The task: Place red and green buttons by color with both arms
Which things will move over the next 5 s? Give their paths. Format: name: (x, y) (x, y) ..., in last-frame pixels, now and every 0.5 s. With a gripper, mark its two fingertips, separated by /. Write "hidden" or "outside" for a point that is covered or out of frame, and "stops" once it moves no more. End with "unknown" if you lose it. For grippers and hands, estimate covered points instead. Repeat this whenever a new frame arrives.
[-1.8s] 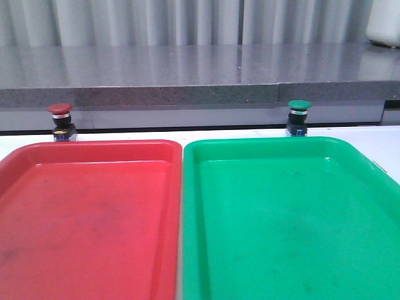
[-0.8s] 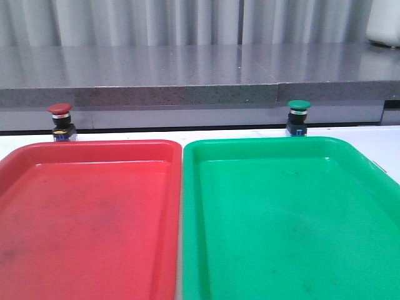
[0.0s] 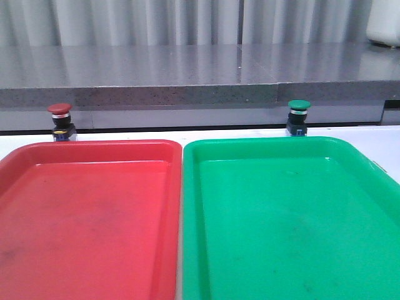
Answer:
red push button: (63, 124) (63, 124) (63, 124) (63, 124) (63, 124) (63, 124) (60, 121) (58, 108) (60, 177) (61, 195) (61, 196)
robot's left gripper: outside outside outside outside (28, 71)/(67, 73) (44, 117)/(78, 119) (55, 118)/(73, 119) (45, 74)/(67, 75) (61, 175)/(85, 179) (53, 180)/(91, 187) outside/(9, 61)

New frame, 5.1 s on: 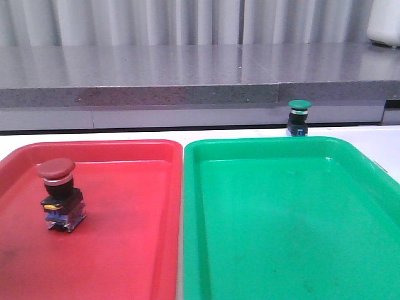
green push button: (298, 120) (298, 120) (298, 120) (298, 120) (298, 120) (298, 120) (299, 113) (303, 86) (307, 104) (297, 183) (297, 187)
robot's right gripper: outside outside outside outside (325, 29)/(370, 34) (285, 53)/(321, 59) (287, 84)/(308, 88) (294, 55)/(315, 59) (299, 43)/(326, 50) (282, 123)/(310, 127) (274, 129)/(314, 135)

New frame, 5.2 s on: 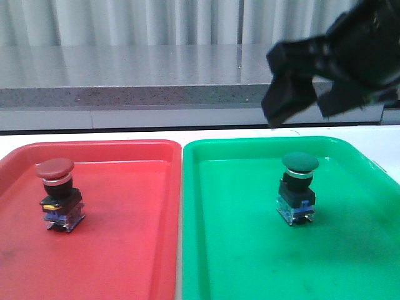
robot's right gripper: (276, 82)/(320, 92) outside outside outside outside outside outside outside outside outside outside

